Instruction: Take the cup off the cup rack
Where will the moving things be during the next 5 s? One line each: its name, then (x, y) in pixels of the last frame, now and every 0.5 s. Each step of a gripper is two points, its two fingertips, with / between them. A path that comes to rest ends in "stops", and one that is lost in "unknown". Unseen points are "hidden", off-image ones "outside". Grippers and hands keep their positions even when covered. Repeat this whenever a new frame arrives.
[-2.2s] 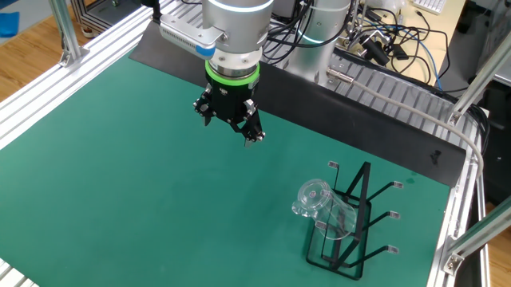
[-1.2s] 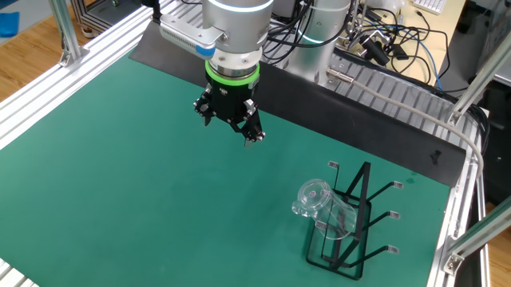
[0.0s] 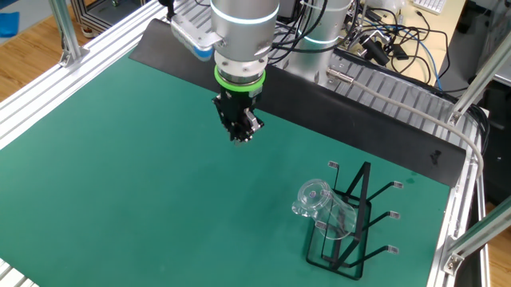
gripper: (240, 145)/(233, 138) (245, 142)/(245, 142) (266, 141)/(266, 141) (286, 138)/(286, 138) (286, 139)/(286, 139) (285, 139)/(285, 139) (286, 138)/(286, 138) (286, 139)/(286, 139) (287, 137)/(285, 135) (296, 141)/(285, 129) (314, 139)/(305, 125)

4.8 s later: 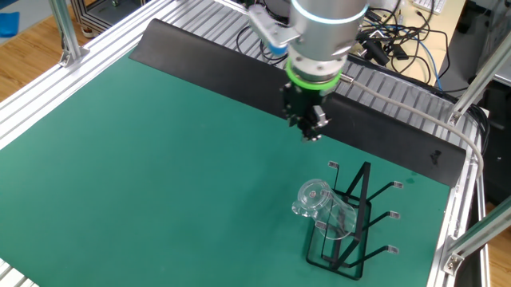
gripper: (306, 139)/(296, 126) (323, 140)/(315, 127) (346, 144)/(340, 130) (366, 145)/(361, 132) (368, 152)/(362, 135) (368, 150)/(361, 133) (368, 150)/(362, 133) (368, 151)/(361, 133) (369, 165)/(361, 143) (365, 165)/(356, 144) (365, 170)/(355, 149)

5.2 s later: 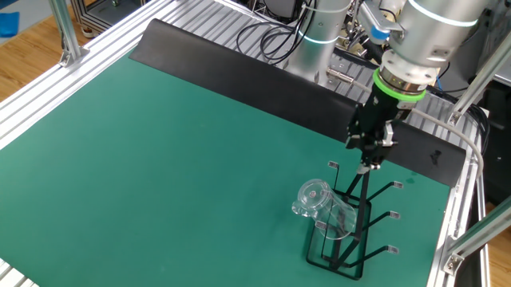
gripper: (363, 170)/(354, 150) (361, 179)/(350, 158) (357, 186)/(346, 165) (352, 192)/(341, 171) (346, 196)/(336, 175) (346, 198)/(335, 177) (344, 198)/(333, 176) (343, 197)/(332, 176) (342, 200)/(331, 179) (341, 200)/(329, 178) (349, 204)/(337, 179)

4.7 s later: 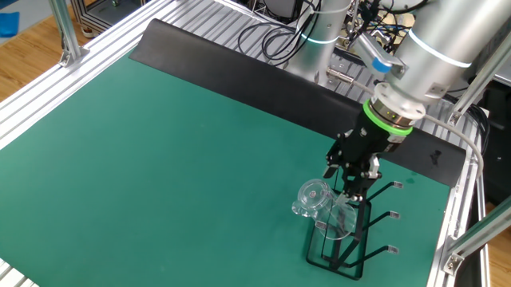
gripper: (342, 201)/(330, 179) (350, 207)/(338, 180) (347, 208)/(332, 179) (347, 212)/(332, 184) stops

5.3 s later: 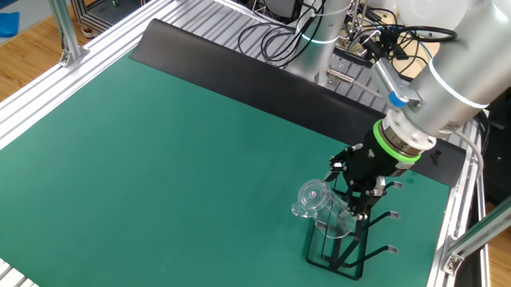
clear glass cup: (326, 208) (325, 209) (325, 209) (324, 209) (324, 209) (323, 208) (322, 205) (321, 203) (319, 201) (317, 199) (314, 196)
gripper: (345, 215)/(331, 183) (341, 217)/(327, 184) (333, 216)/(320, 185) (331, 217)/(317, 186) (329, 217)/(316, 189) (329, 215)/(316, 188) (328, 211)/(315, 184) (329, 209)/(315, 181) (325, 210)/(310, 181) (323, 210)/(306, 179) (319, 208)/(302, 177)

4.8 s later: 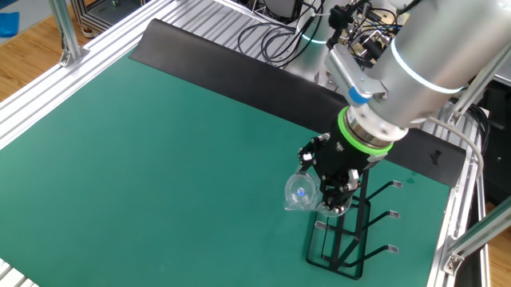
clear glass cup: (316, 196) (311, 196) (300, 194) (291, 195) (284, 196) (278, 196) (274, 197) stops
gripper: (321, 207)/(303, 176) (316, 210)/(298, 178) (304, 211)/(284, 180) (293, 209)/(272, 180) (285, 209)/(264, 181) (278, 212)/(257, 184) (274, 212)/(254, 185) (278, 208)/(258, 181) (278, 211)/(258, 185) stops

